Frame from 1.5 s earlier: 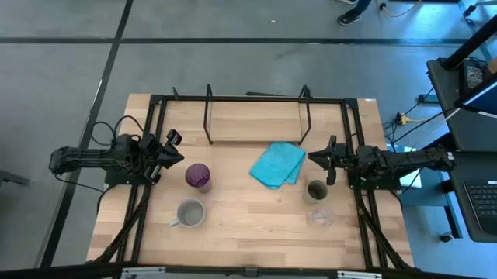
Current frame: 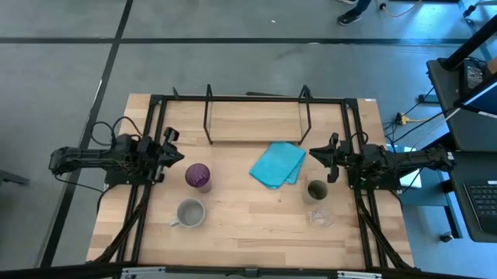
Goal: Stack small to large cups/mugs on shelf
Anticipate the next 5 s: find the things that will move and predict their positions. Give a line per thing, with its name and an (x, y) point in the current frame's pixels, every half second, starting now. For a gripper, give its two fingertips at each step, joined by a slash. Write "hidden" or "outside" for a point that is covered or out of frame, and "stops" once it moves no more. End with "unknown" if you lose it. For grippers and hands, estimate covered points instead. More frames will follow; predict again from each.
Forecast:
robot's left gripper: (184, 156)/(184, 157) (124, 144)/(124, 145) (134, 115)/(134, 116) (152, 117)/(152, 117) (166, 121)/(166, 121) (170, 122)/(170, 123) (173, 132)/(173, 133) (174, 158)/(174, 159) stops
robot's right gripper: (309, 153)/(309, 151) (309, 153)/(309, 151) (313, 141)/(313, 139) (321, 141)/(321, 138) (314, 160)/(313, 157) (335, 195)/(334, 192) (327, 220)/(326, 217) (313, 226)/(314, 224) (341, 224)/(342, 221) (341, 209)/(342, 206) (332, 206)/(333, 205)

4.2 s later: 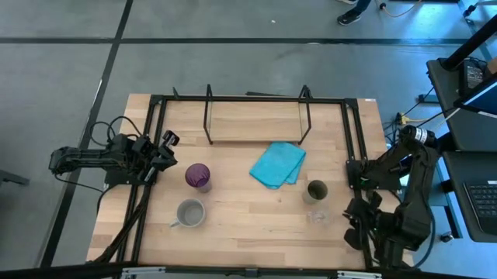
robot's right gripper: (343, 213)/(344, 211) (345, 212)/(346, 210) (326, 201)/(327, 200) (313, 188)/(313, 187) (310, 162)/(311, 161) (331, 182)/(333, 180) (345, 210)/(348, 209) (336, 225)/(347, 223) (321, 229)/(331, 227) (316, 229)/(322, 226) (317, 230)/(324, 226)

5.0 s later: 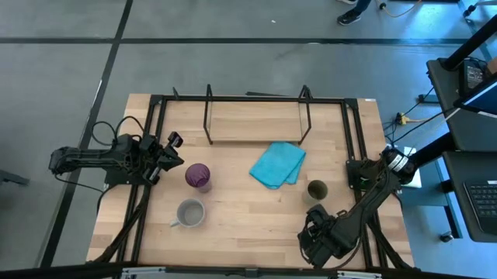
clear plastic cup: hidden hidden hidden hidden hidden hidden hidden hidden hidden (340, 206) (324, 194)
robot's right gripper: (317, 230)/(324, 226) (318, 229)/(325, 225) (338, 223)/(345, 221) (356, 227)/(364, 223) (346, 229)/(358, 224) (344, 225)/(355, 221) (348, 220)/(357, 218) (352, 217)/(358, 215) (356, 214)/(356, 214) (357, 214)/(357, 214) (344, 205)/(344, 205)

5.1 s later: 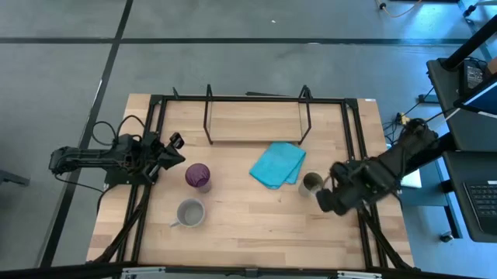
clear plastic cup: (319, 190) (289, 160) (272, 136) (273, 126) (276, 122) (282, 115) (275, 119) (278, 122) stops
robot's left gripper: (185, 159)/(184, 159) (188, 157)/(187, 158) (188, 156)/(188, 156) (195, 161)/(195, 161) stops
robot's right gripper: (337, 200)/(337, 200) (305, 164)/(305, 164) (285, 137)/(286, 137) (286, 129)/(286, 129) (288, 122)/(289, 122) (293, 115)/(293, 115) (285, 120)/(285, 120) (289, 122)/(289, 122) (288, 121)/(289, 121) (286, 121)/(291, 119) (286, 119)/(291, 116)

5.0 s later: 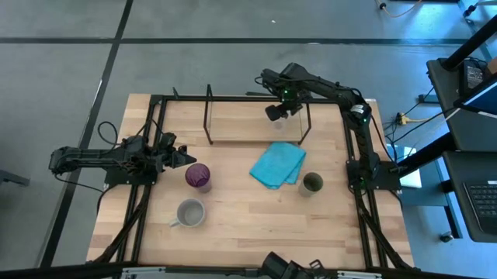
robot's right gripper: (286, 119)/(291, 116) (279, 109)/(285, 106) (277, 109)/(283, 106) (276, 105)/(277, 105) (275, 105)/(276, 105) (274, 111)/(274, 111) (268, 118)/(269, 117) (261, 116)/(262, 115) (237, 117)/(238, 117) (262, 147)/(263, 147) (271, 158)/(272, 158)

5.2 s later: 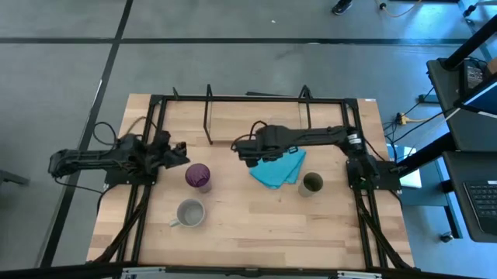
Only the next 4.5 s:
robot's left gripper: (189, 160)/(188, 161) (142, 144)/(141, 144) (131, 131)/(131, 132) (171, 131)/(170, 131) (223, 143)/(223, 144) (248, 131)/(248, 132) (263, 119)/(263, 120) (264, 112)/(264, 112) (267, 109)/(267, 110) (268, 114)/(268, 114)
robot's right gripper: (270, 155)/(271, 155) (269, 148)/(270, 148) (270, 150)/(271, 150) (268, 153)/(268, 153) (277, 153)/(278, 153) (288, 150)/(289, 150) (287, 160)/(288, 161) (278, 156)/(279, 156) (285, 151)/(286, 151) (285, 147)/(286, 147)

